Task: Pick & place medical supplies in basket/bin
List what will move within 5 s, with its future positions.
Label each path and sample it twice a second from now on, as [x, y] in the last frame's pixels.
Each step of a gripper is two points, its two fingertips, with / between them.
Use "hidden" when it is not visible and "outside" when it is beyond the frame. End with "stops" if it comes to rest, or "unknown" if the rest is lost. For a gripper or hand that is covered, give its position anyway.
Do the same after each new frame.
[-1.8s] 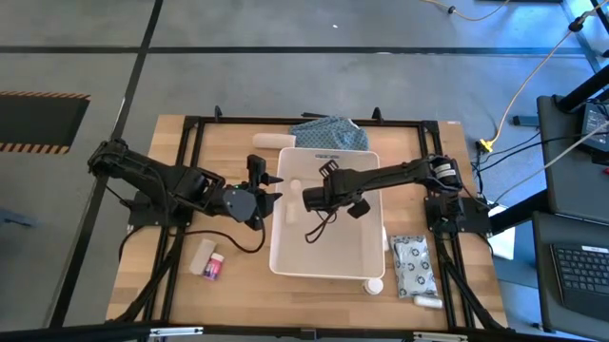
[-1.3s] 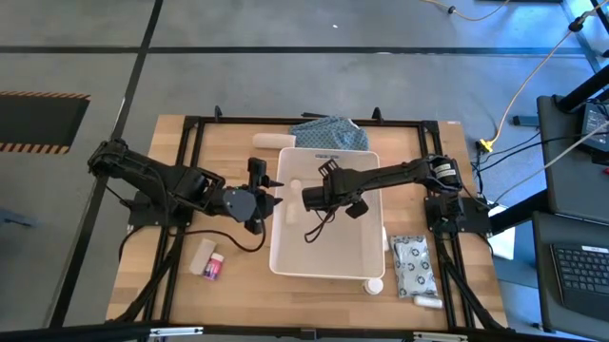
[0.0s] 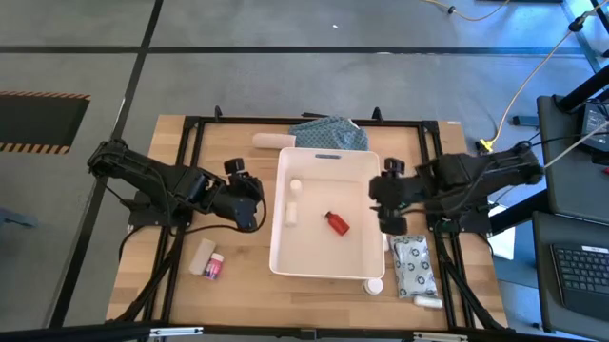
white plastic bin: [327, 213] [349, 213] [352, 215] [353, 215] [353, 215] [353, 215] [344, 213] [334, 212] [327, 212] stops
red bottle: [337, 222] [350, 223] [365, 227] [368, 227] [368, 227] [368, 227] [361, 227] [352, 227] [346, 227] stops
small white pill bottle: [296, 186] [314, 185] [321, 189] [322, 190] [322, 190] [322, 190] [314, 189] [306, 189] [300, 191] stops
slim white bottle: [291, 215] [307, 213] [331, 217] [347, 221] [348, 221] [339, 221] [323, 220] [305, 219] [289, 219] stops
robot's left gripper: [260, 185]/[263, 197] [262, 187]/[265, 199] [262, 185]/[265, 197] [262, 185]/[265, 197] [262, 186]/[265, 199] [268, 198]/[268, 205] [267, 200]/[268, 201] [266, 201]/[266, 201] [255, 190]/[256, 194] stops
robot's right gripper: [371, 209]/[372, 192] [384, 233]/[383, 217] [378, 220]/[377, 202] [408, 204]/[413, 188] [421, 222]/[423, 212] [417, 222]/[418, 218] [392, 220]/[392, 220] [377, 209]/[377, 209] [390, 202]/[392, 200] [398, 190]/[410, 179] [401, 186]/[417, 177]

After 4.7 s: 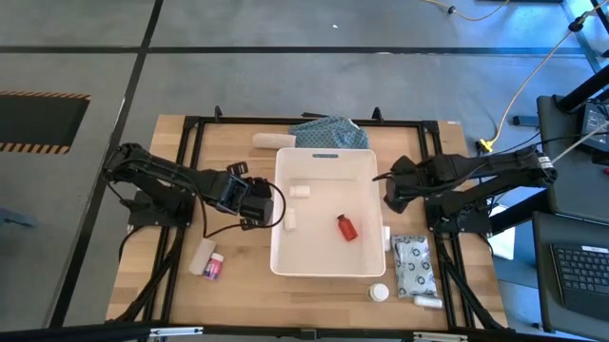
orange pill bottle: hidden hidden hidden hidden hidden hidden hidden hidden hidden [344, 184] [322, 218]
robot's right gripper: [396, 191]/[410, 178] [402, 183]/[420, 176] [400, 176]/[417, 173] [396, 178]/[412, 175] [394, 181]/[410, 179] [394, 181]/[406, 179] [386, 180]/[396, 176] [395, 159]/[407, 154] [377, 162]/[385, 152] [343, 201]/[344, 188] [324, 230]/[323, 217]

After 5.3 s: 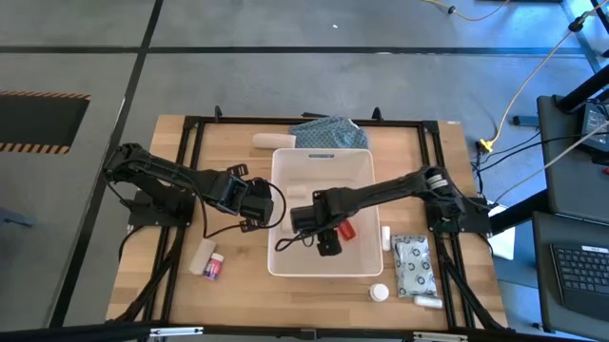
robot's left gripper: [254, 193]/[255, 199] [254, 193]/[255, 199] [254, 193]/[255, 199] [253, 193]/[255, 200] [249, 204]/[252, 213] [230, 229]/[237, 238] [218, 240]/[226, 247] [220, 239]/[229, 245] [219, 238]/[229, 246] [219, 238]/[234, 247] [211, 250]/[227, 258]
robot's right gripper: [324, 234]/[322, 222] [323, 237]/[321, 225] [320, 238]/[319, 226] [326, 233]/[323, 217] [331, 212]/[331, 194] [344, 192]/[347, 171] [349, 191]/[352, 171] [353, 190]/[354, 169] [373, 180]/[377, 159] stops

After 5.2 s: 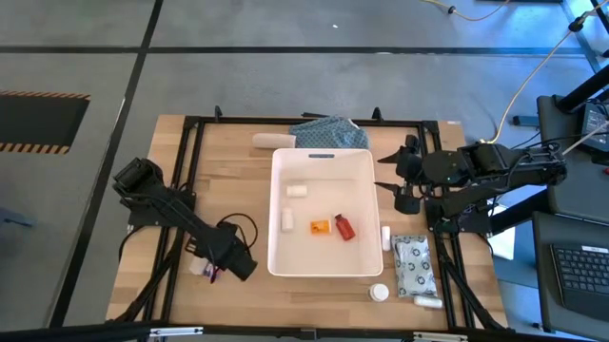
pink bottle with white cap: [213, 266] [213, 266] [215, 268] [218, 272] [219, 274] [222, 259] [239, 218] [273, 208] [307, 199] [327, 195] [327, 198]
robot's left gripper: [208, 253]/[225, 259] [213, 254]/[230, 260] [208, 257]/[223, 264] [216, 259]/[229, 266] [219, 262]/[227, 268] [227, 248]/[235, 256] [245, 212]/[251, 220] [278, 175]/[277, 188] [332, 191]/[331, 203] [333, 187]/[333, 197] [327, 186]/[327, 197]
robot's right gripper: [375, 184]/[378, 163] [375, 184]/[378, 163] [375, 184]/[378, 163] [375, 184]/[378, 163] [375, 184]/[378, 164] [375, 184]/[379, 164] [380, 185]/[385, 166] [384, 185]/[392, 170] [380, 192]/[389, 178] [379, 201]/[389, 187] [382, 202]/[392, 187]

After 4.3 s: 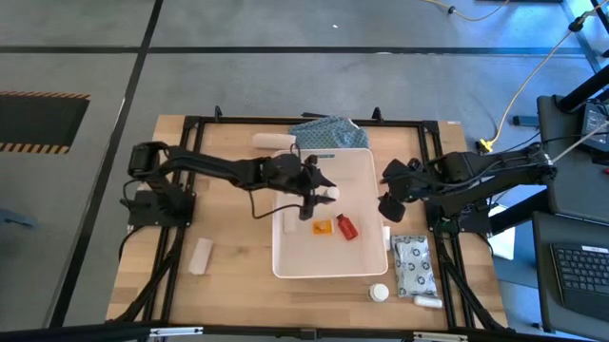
robot's left gripper: [336, 188]/[335, 200] [329, 187]/[329, 197] [327, 185]/[327, 197] [332, 180]/[332, 193] [339, 164]/[339, 179] [334, 156]/[334, 171] stops
robot's right gripper: [379, 201]/[389, 187] [381, 202]/[391, 187] [382, 202]/[391, 187] [386, 213]/[392, 196] [394, 245]/[395, 226] [386, 298]/[383, 277] [385, 303]/[382, 282] [382, 303]/[379, 283] [379, 304]/[376, 286] [387, 299]/[386, 285] [407, 266]/[410, 252]

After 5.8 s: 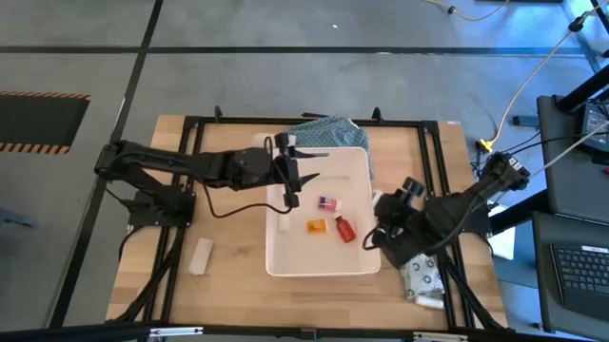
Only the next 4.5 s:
white plastic bin: [321, 212] [318, 212] [317, 212] [307, 212] [304, 212] [304, 212] [304, 212] [292, 205] stops
red bottle: [344, 228] [343, 229] [342, 229] [329, 232] [326, 233] [326, 233] [326, 233] [316, 227] stops
small white pill bottle: [292, 190] [290, 190] [288, 190] [283, 188] [282, 187] [282, 187] [282, 187] [275, 184] stops
slim white bottle: [284, 220] [282, 221] [281, 221] [274, 218] [272, 217] [272, 217] [272, 217] [263, 210] stops
orange pill bottle: [318, 226] [315, 226] [314, 226] [306, 226] [304, 226] [304, 226] [304, 226] [293, 221] [290, 218] [289, 219]
pink bottle with white cap: [330, 203] [328, 204] [326, 204] [321, 204] [319, 205] [319, 204] [319, 205] [310, 201] stops
wide white jar: [381, 200] [367, 172] [341, 178] hidden hidden hidden hidden [324, 184] stops
robot's left gripper: [317, 157]/[319, 173] [310, 163]/[313, 178] [276, 165]/[281, 179] [250, 162]/[257, 174] [250, 162]/[257, 174] [250, 161]/[257, 173] [250, 161]/[257, 173] [236, 153]/[246, 164] [237, 141]/[248, 151] [230, 141]/[238, 149]
robot's right gripper: [377, 209]/[384, 196] [371, 163]/[380, 151] [338, 191]/[341, 175] [326, 202]/[327, 188] [334, 199]/[335, 187] [334, 197]/[335, 184] [338, 199]/[339, 183] [338, 194]/[341, 177] [333, 189]/[336, 171] [342, 190]/[345, 173]

